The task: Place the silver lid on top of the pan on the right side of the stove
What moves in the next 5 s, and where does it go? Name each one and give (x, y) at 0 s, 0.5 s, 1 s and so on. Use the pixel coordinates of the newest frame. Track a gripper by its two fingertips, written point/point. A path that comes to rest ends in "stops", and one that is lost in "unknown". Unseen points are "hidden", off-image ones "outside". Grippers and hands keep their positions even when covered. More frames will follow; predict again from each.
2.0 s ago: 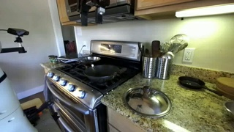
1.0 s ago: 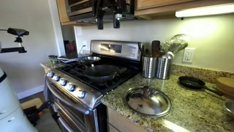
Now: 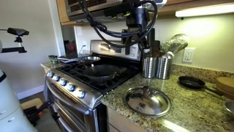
gripper: (144, 59)/(129, 55) (144, 59)/(129, 55) (146, 73)/(132, 68) (149, 82)/(136, 76) (151, 83)/(138, 77) (156, 87)/(143, 81) (155, 93)/(142, 87) (153, 95)/(144, 90) (152, 94)/(146, 91) (153, 94)/(147, 91) (154, 94)/(148, 91)

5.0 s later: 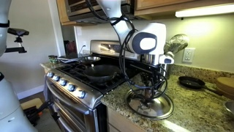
silver lid: (150, 102) (150, 102) (150, 102) (150, 103) (150, 102) (152, 95) (147, 84) (139, 73) (132, 61) (122, 61) (116, 64)
gripper: (154, 94)/(148, 91) (158, 94)/(146, 88) (156, 96)/(144, 90) (154, 96)/(145, 92) (152, 96)/(146, 93) (154, 90)/(148, 87) (153, 75)/(146, 73) (151, 59)/(144, 57) (137, 53)/(131, 52) (125, 55)/(118, 54) (120, 57)/(114, 57)

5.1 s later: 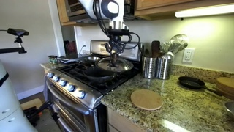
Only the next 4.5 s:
silver lid: (114, 65) (105, 68) (101, 69) (99, 69) (97, 69) stops
large dark pan: (102, 73) (102, 73) (101, 73) (99, 73) (97, 73) stops
gripper: (118, 58)/(112, 58) (108, 62)/(103, 63) (103, 63)/(98, 64) (102, 64)/(96, 64) (100, 64)/(95, 64) (100, 63)/(95, 64) (100, 63)/(95, 64) (100, 64)/(95, 64) (103, 61)/(93, 62) (111, 62)/(99, 63)

